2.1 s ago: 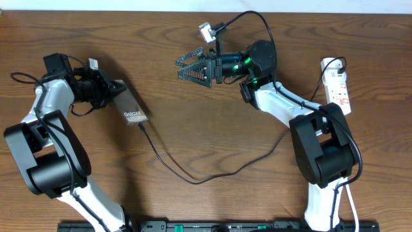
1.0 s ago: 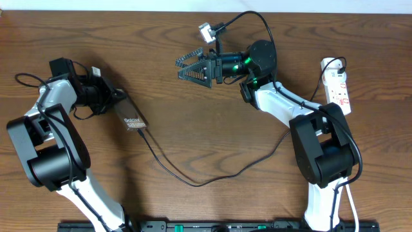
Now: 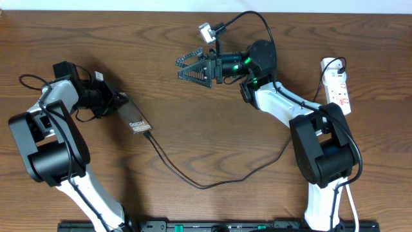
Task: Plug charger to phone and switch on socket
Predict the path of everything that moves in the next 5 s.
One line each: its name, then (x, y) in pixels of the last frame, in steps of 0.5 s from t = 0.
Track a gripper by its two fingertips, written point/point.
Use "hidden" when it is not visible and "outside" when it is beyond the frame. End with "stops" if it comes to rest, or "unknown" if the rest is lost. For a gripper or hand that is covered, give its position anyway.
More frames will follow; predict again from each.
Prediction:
Galaxy smartphone: (133, 113) (137, 113) (141, 112) stops
robot's left gripper: (124, 102)/(126, 100) (125, 104)/(127, 101) (125, 106)/(130, 99) (125, 108)/(131, 99) (120, 108)/(131, 94) (105, 74)/(121, 62) (100, 68)/(120, 58) stops
robot's right gripper: (180, 74)/(177, 65) (180, 74)/(177, 65) (180, 75)/(177, 65) (180, 75)/(177, 65) (180, 76)/(177, 66) (183, 72)/(182, 69) (194, 32)/(195, 37) (211, 22)/(233, 34) (349, 1)/(376, 18) (366, 36)/(389, 48) (346, 56)/(366, 67)

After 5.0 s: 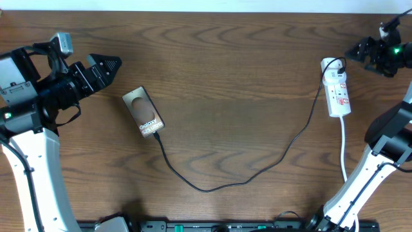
robot's right gripper: (346, 56)/(366, 67) (345, 65)/(367, 77) (327, 77)/(348, 87) (322, 76)/(344, 85) (322, 75)/(343, 84) (322, 73)/(343, 83) (322, 71)/(341, 82) (322, 70)/(341, 83) (324, 71)/(343, 85) (335, 70)/(357, 85) (353, 59)/(380, 74)

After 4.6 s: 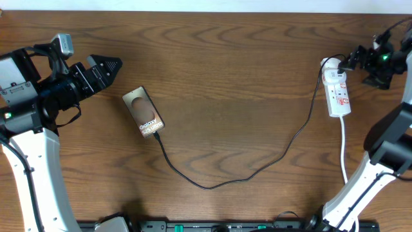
robot's left gripper: (101, 71)/(121, 61) (101, 71)/(121, 61) (101, 71)/(121, 61) (101, 71)/(121, 61) (102, 81)/(124, 69) (88, 86)/(124, 81) (90, 111)/(125, 110) (100, 127)/(132, 126) (105, 134)/(135, 131) stops
robot's right gripper: (341, 65)/(364, 80) (361, 57)/(390, 73) (392, 54)/outside stops

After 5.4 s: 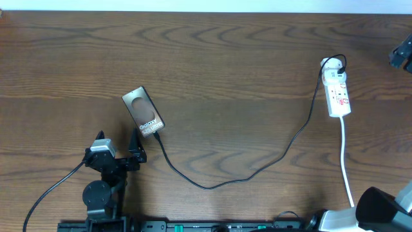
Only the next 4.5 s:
robot's right gripper: (395, 50)/outside (357, 54)/(396, 66) (321, 102)/(355, 108) (310, 125)/(343, 130) (311, 130)/(344, 137) (313, 129)/(347, 135) stops

